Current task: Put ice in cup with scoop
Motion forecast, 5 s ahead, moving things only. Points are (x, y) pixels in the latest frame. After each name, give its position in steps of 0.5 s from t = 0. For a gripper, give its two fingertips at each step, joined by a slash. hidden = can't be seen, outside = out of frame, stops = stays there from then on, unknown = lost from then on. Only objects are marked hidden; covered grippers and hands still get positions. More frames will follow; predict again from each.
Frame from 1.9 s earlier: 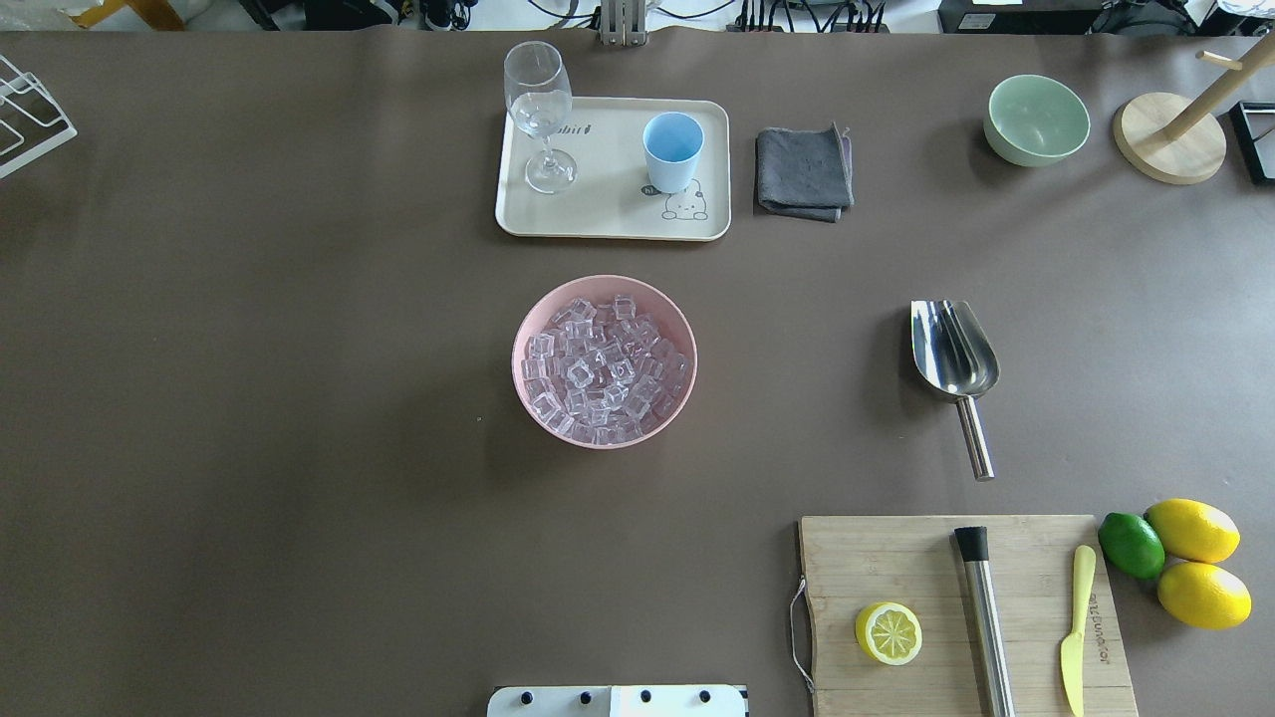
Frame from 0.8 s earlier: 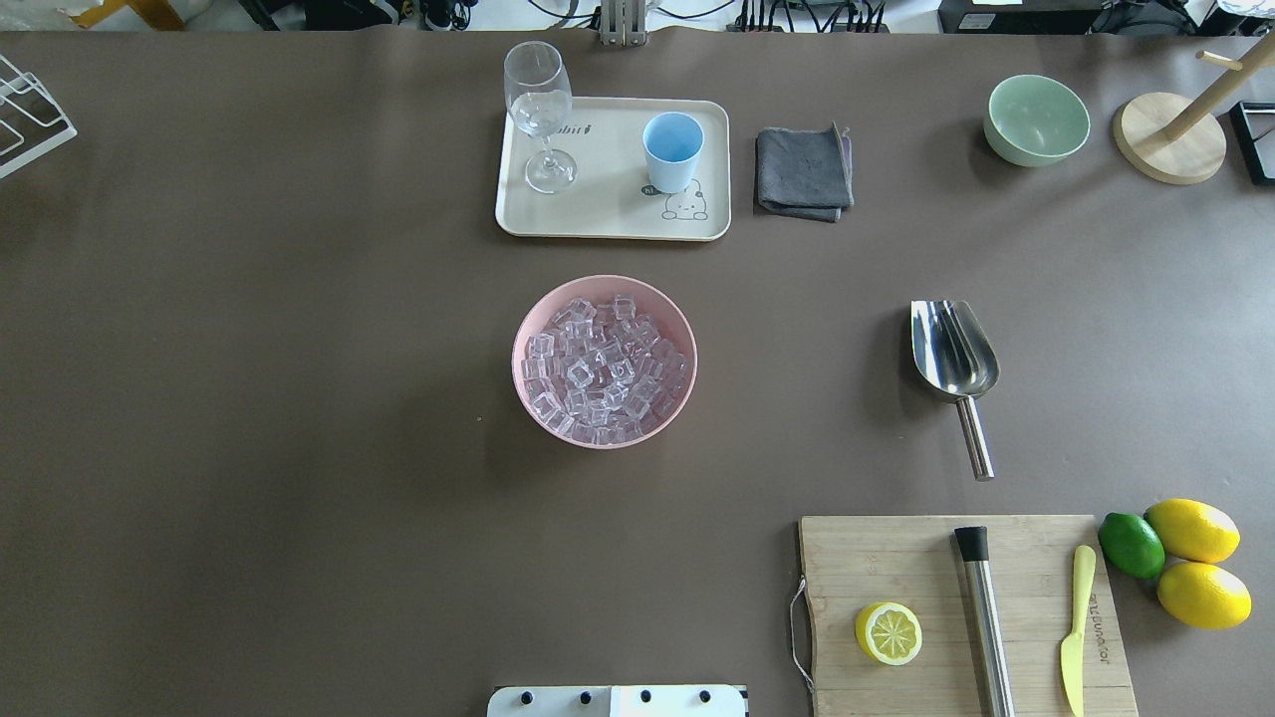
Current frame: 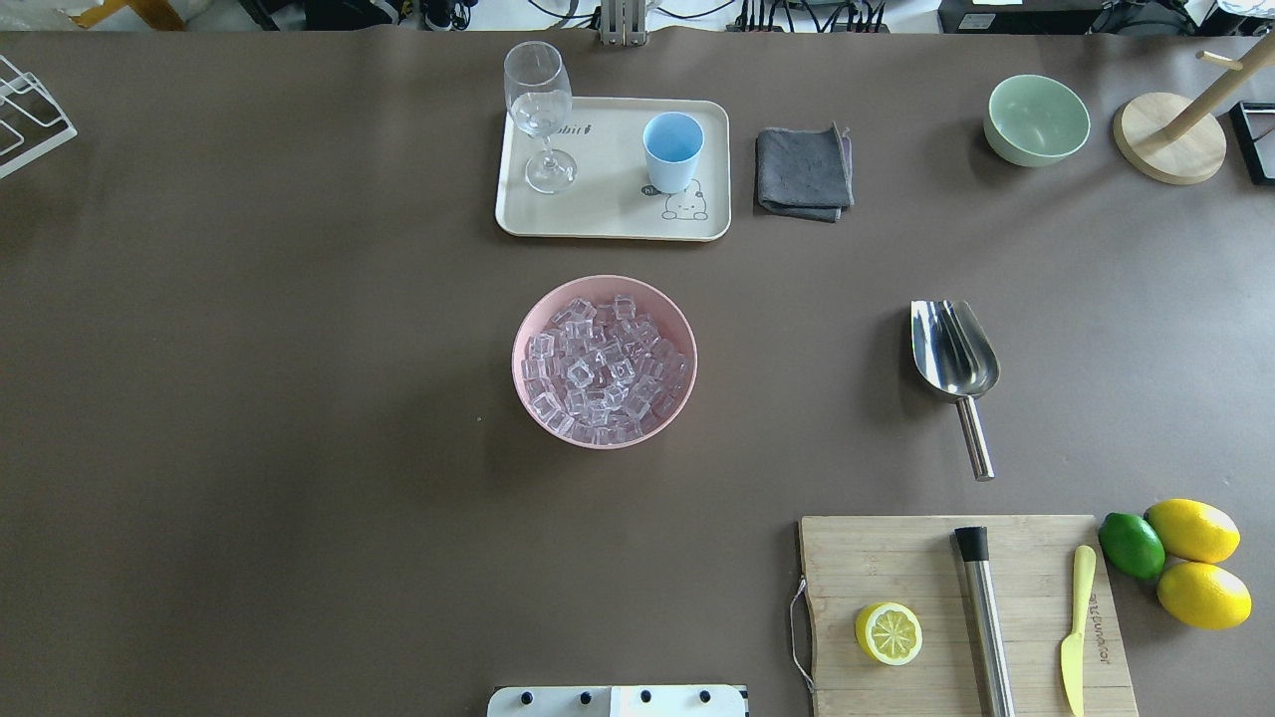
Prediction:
robot's left gripper: outside outside outside outside outside (124, 260)/(172, 302) (222, 304)/(259, 359) (289, 333)/(319, 395) (364, 341)/(392, 409) (381, 355)/(408, 422) (390, 366)/(417, 433)
robot's right gripper: outside (1218, 302)/outside (1081, 342)/(1162, 343) (1002, 407)/(1084, 404) (957, 445)/(1035, 441) (947, 459)/(1021, 454) (950, 461)/(1004, 457) (947, 459)/(999, 456) (947, 458)/(993, 455) (951, 458)/(986, 456) (961, 458)/(978, 457)

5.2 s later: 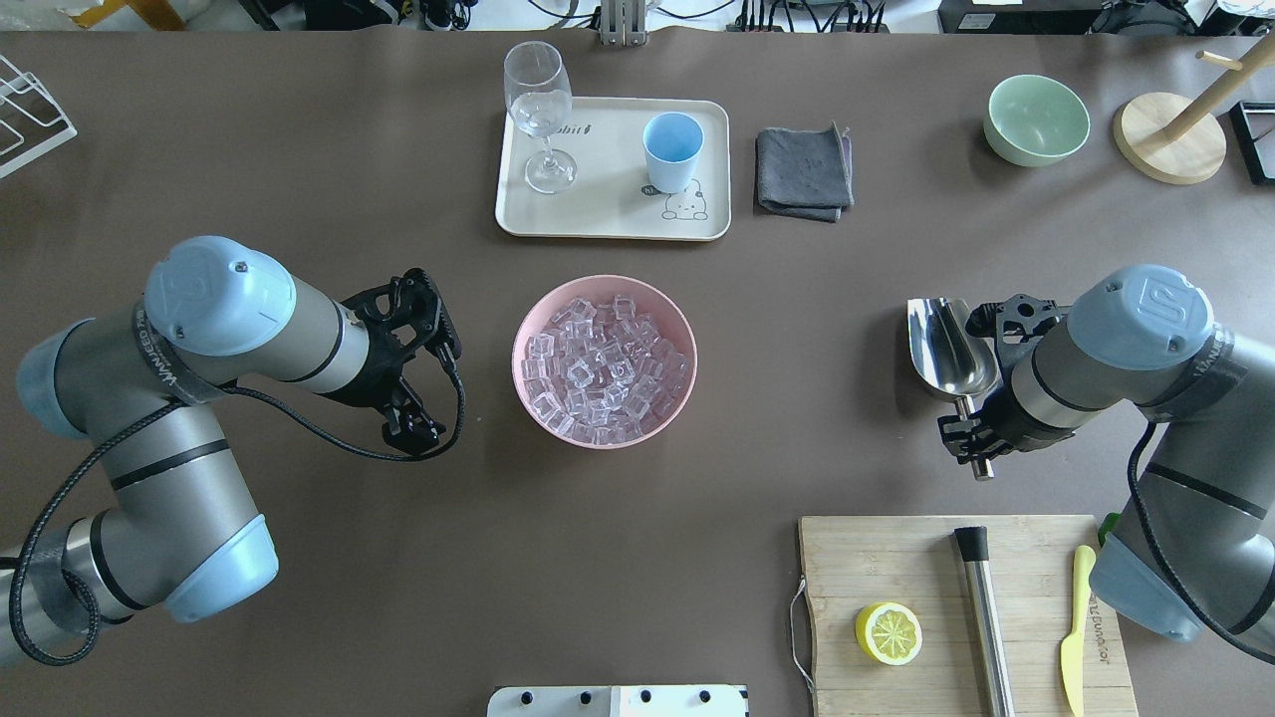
metal scoop: (956, 370) (958, 346) (993, 283) (999, 257) (985, 263) (1024, 260) (1026, 248) (967, 249) (880, 275) hidden hidden
robot's left gripper: (411, 363)/(435, 430) (467, 355)/(491, 426) (479, 355)/(501, 428) (486, 343)/(495, 420) (502, 350)/(508, 426) (495, 341)/(503, 416) (492, 339)/(500, 414) (493, 340)/(501, 415) (497, 341)/(504, 415) stops
robot's right gripper: (960, 458)/(977, 457) (963, 441)/(980, 438) (1016, 374)/(1033, 369) (1034, 348)/(1050, 341) (1037, 343)/(1052, 332) (1107, 324)/(1117, 308) (1127, 306)/(1138, 289) (1075, 292)/(1086, 275) (988, 320)/(997, 301) (938, 361)/(947, 341) (869, 376)/(879, 356)

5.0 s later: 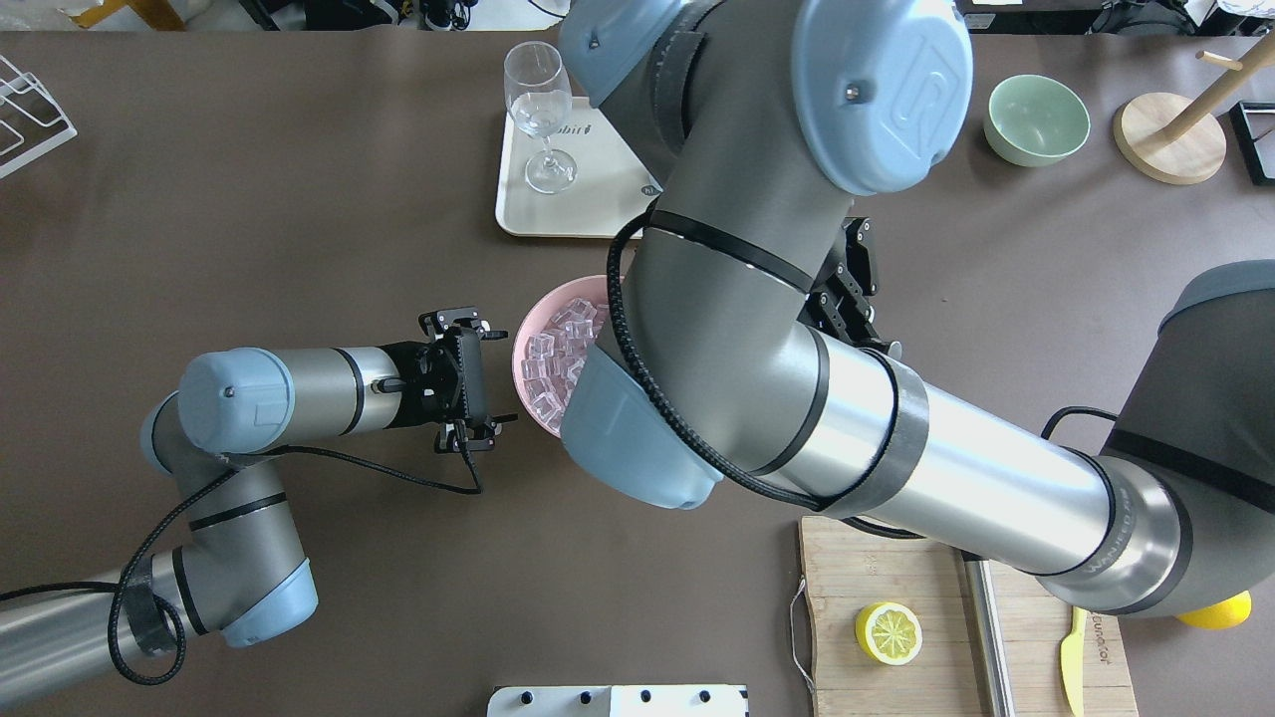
metal scoop: hidden (756, 345) (730, 364) (711, 377) stops
robot's right gripper: (864, 376)/(873, 355) (831, 359)/(840, 338) (803, 380)/(810, 358) (785, 398)/(792, 376) (777, 395)/(783, 374) (778, 397)/(783, 376) (780, 401)/(785, 380) (774, 400)/(780, 379) stops

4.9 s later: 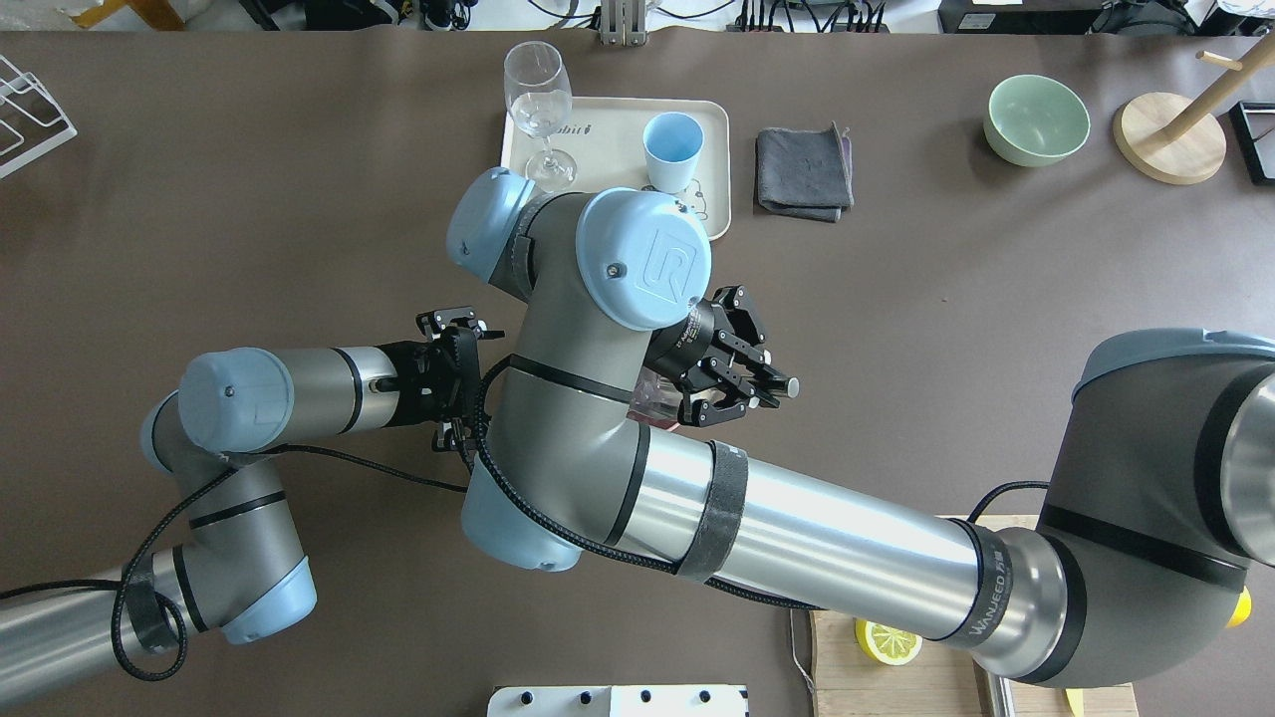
metal scoop: (707, 386) (709, 386) (707, 386) (701, 384) (695, 384) (689, 384) (676, 384) (665, 386) (659, 386) (660, 382) (663, 371)

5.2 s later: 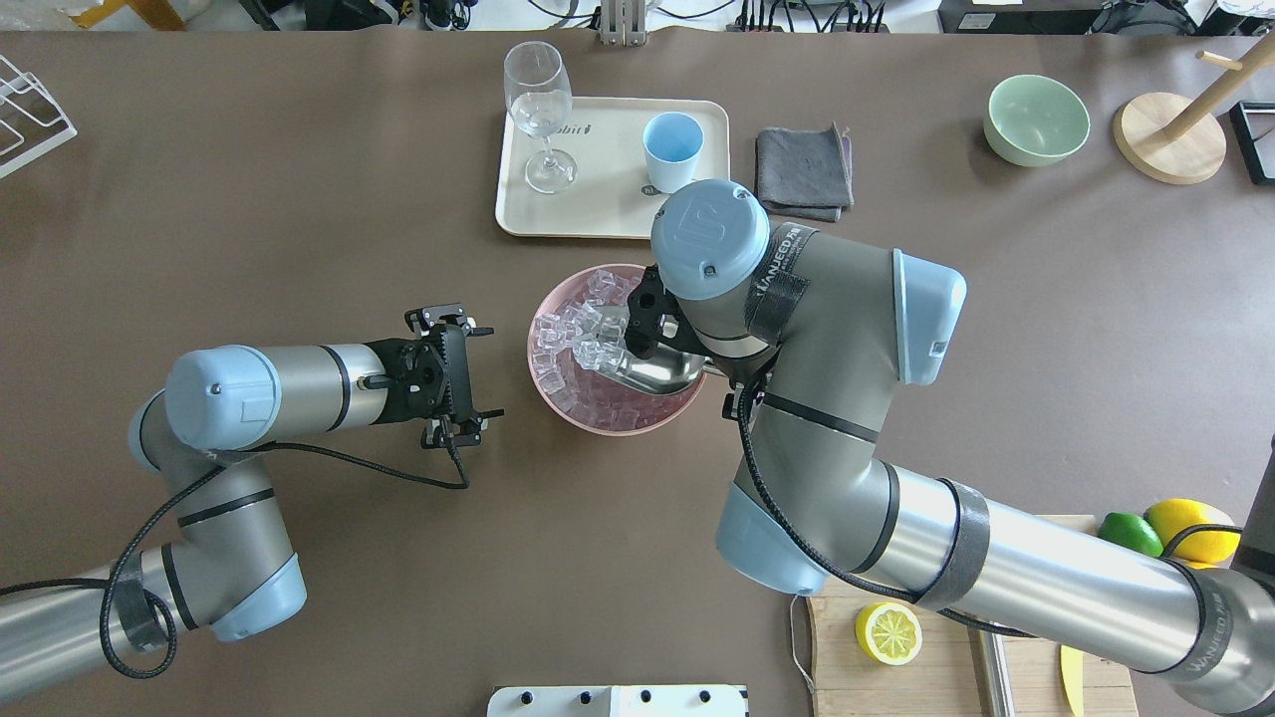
metal scoop: (663, 366) (671, 347) (672, 318) (669, 291) (665, 275) (678, 262) (698, 236) (712, 172) (722, 132) (735, 130) (737, 132)
clear ice cubes: (596, 347) (605, 327) (612, 297) (618, 271) (629, 262) (652, 254) (671, 226) (681, 159) (690, 119) (707, 122) (705, 135)
robot's left gripper: (491, 337)/(499, 410) (493, 336)/(501, 409) (500, 331)/(508, 405) (504, 329)/(512, 403) (505, 327)/(514, 401) (502, 319)/(510, 395) (480, 300)/(491, 377) (455, 293)/(467, 373) (444, 291)/(457, 371) (426, 287)/(439, 366) (415, 291)/(428, 370)
robot's right gripper: (760, 394)/(764, 377) (764, 385)/(769, 368) (761, 364)/(767, 348) (749, 346)/(757, 331) (745, 340)/(753, 325) (760, 334)/(768, 320) (774, 299)/(785, 286) (768, 227)/(781, 217) (783, 197)/(796, 189) (805, 192)/(820, 183) (805, 188)/(820, 178)

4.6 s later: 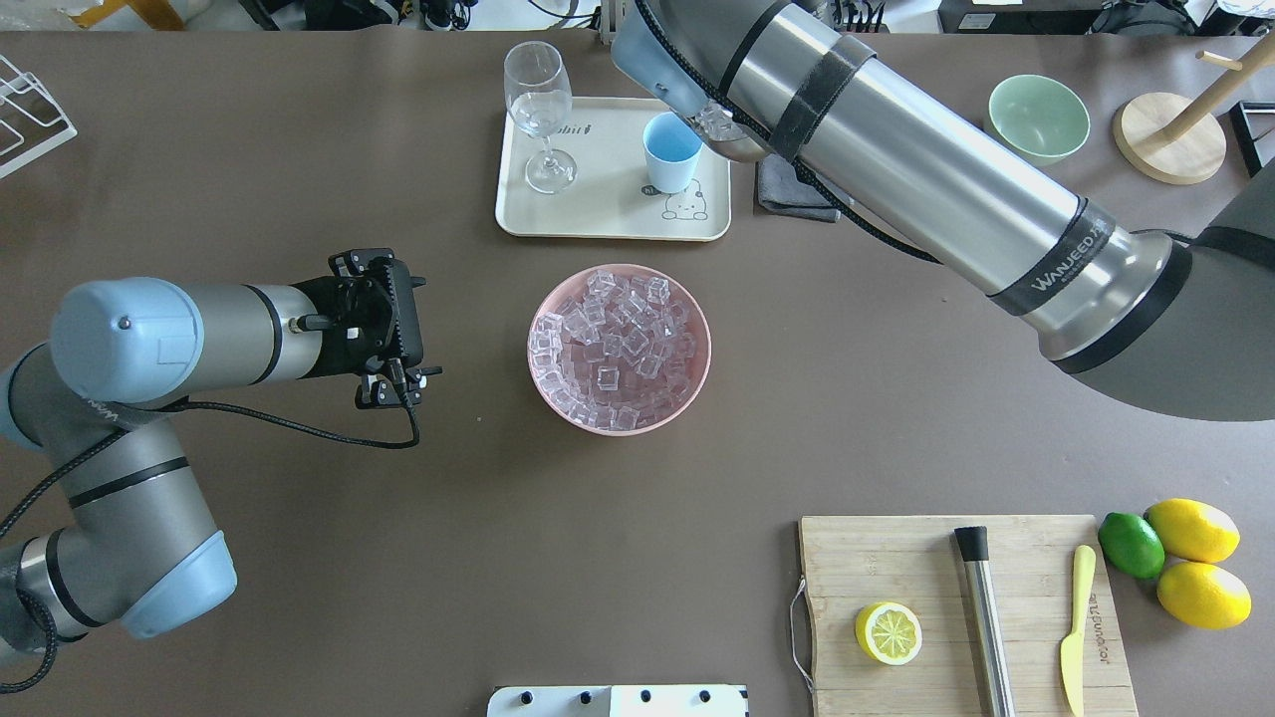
metal scoop: (741, 125) (735, 134) (728, 138) (729, 139) (743, 139) (760, 139) (799, 168) (896, 229) (1019, 304) (992, 327) (965, 350)
clear ice cubes: (713, 120) (702, 141) (688, 155) (670, 159) stops
robot's left gripper: (422, 289)/(435, 368) (411, 292)/(424, 372) (368, 289)/(384, 369) (342, 281)/(359, 361) (336, 282)/(354, 362) (320, 281)/(339, 360) (260, 281)/(281, 360) (144, 271)/(173, 346) (20, 271)/(62, 332) outside outside
robot's right gripper: (805, 188)/(821, 178) (807, 197)/(822, 186) (809, 215)/(824, 204) (809, 209)/(823, 197) (818, 187)/(833, 177) (828, 196)/(842, 187) (892, 241)/(906, 231) (1008, 334)/(1023, 323) (1069, 396)/(1086, 388) (1029, 404)/(1049, 402) (953, 430)/(972, 431)

